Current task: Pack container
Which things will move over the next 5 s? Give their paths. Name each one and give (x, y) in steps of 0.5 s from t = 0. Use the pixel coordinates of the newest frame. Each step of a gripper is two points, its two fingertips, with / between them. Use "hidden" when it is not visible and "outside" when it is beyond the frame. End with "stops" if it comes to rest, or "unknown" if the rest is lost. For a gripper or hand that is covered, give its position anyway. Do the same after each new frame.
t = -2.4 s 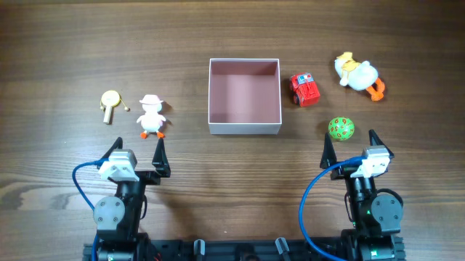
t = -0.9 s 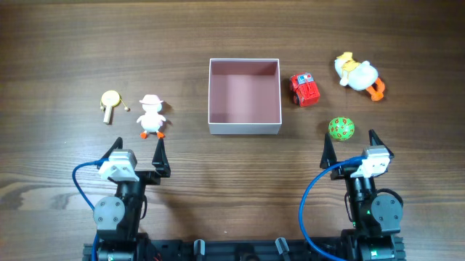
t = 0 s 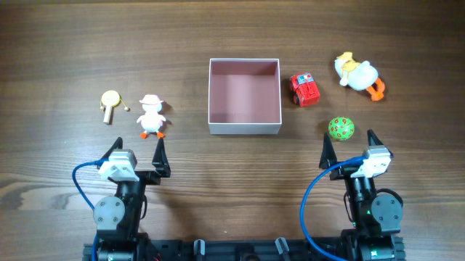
robot's right gripper: (327, 134)/(366, 131) (313, 137)/(344, 131) (322, 100)/(361, 98) (330, 79)/(366, 81) (350, 70)/(385, 76) (336, 88)/(367, 94) (302, 85)/(334, 80) (301, 81)/(333, 72) (298, 83)/(328, 74) (293, 92)/(322, 83) (295, 98)/(323, 89)

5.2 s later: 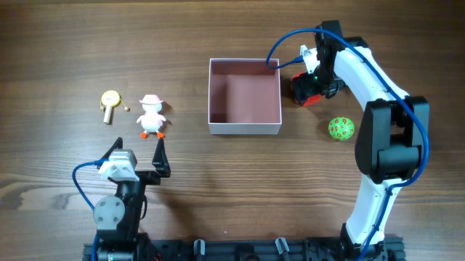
red toy truck: (305, 89) (307, 89) (309, 88) (299, 80) (282, 69) (259, 68) (262, 77) (264, 83) (265, 85) stops
robot's right gripper: (298, 97)/(323, 89) (298, 90)/(322, 82) (302, 86)/(317, 80) (306, 74)/(321, 69) (295, 54)/(313, 53) (251, 62)/(268, 61) (255, 72)/(271, 71) (257, 78)/(272, 78) (257, 75)/(272, 75) (257, 82)/(274, 81) (255, 79)/(276, 78)

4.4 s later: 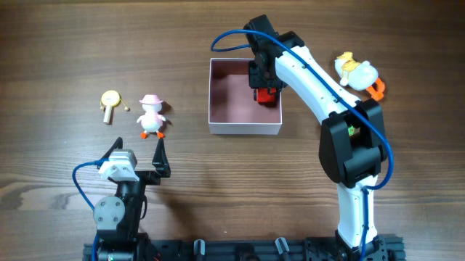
plush duck with yellow hat: (360, 75) hidden hidden hidden hidden (354, 72) (327, 55) (299, 38) (269, 40) (243, 68) (232, 78)
robot's right gripper: (258, 82)/(273, 81) (255, 81)/(275, 80) (251, 43)/(284, 39) (343, 47)/(383, 42) (351, 60)/(385, 52) (342, 77)/(370, 71) (355, 77)/(358, 76) (323, 12)/(327, 11) (267, 45)/(270, 45) (246, 72)/(250, 73) (229, 82)/(232, 82)

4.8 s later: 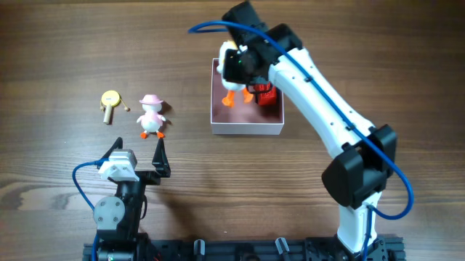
plush duck with yellow hat: (234, 73) (230, 85) (227, 85) (224, 86) (220, 90) (223, 94) (227, 96) stops
robot's right gripper: (233, 76)/(236, 76) (229, 86)/(233, 86) (224, 86)/(235, 89) (220, 87)/(235, 90) (214, 90)/(229, 96) (218, 87)/(236, 93) (218, 88)/(240, 93) (252, 52)/(281, 59) (316, 53)/(360, 59) (344, 78)/(386, 86) (321, 117)/(358, 124)

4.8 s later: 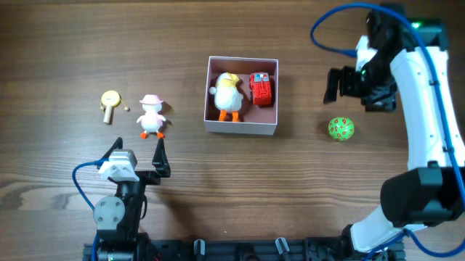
green patterned ball: (341, 129) (341, 129) (341, 129) (339, 128) (337, 126) (336, 127) (338, 114) (319, 88) (278, 87) (265, 95) (264, 99)
robot's right gripper: (325, 103)/(364, 111) (318, 124)/(352, 130) (323, 131)/(357, 138) (327, 123)/(352, 127) (329, 121)/(352, 124) (330, 124)/(345, 127) (334, 122)/(348, 124) (320, 73)/(334, 76) (265, 88)/(279, 85) (259, 95)/(273, 92) (255, 97)/(275, 93)

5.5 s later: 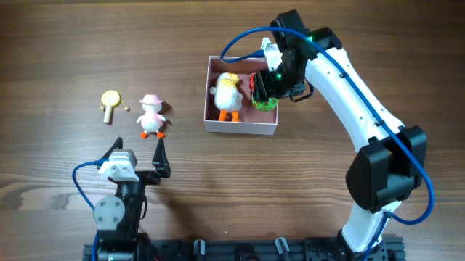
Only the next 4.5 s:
green patterned ball: (264, 99) (254, 113) (256, 113) (261, 112) stops
robot's right gripper: (256, 97)/(276, 93) (257, 97)/(281, 92) (262, 95)/(290, 89) (324, 76)/(360, 84) (369, 70)/(404, 85) (390, 64)/(424, 82) (393, 54)/(426, 72) stops

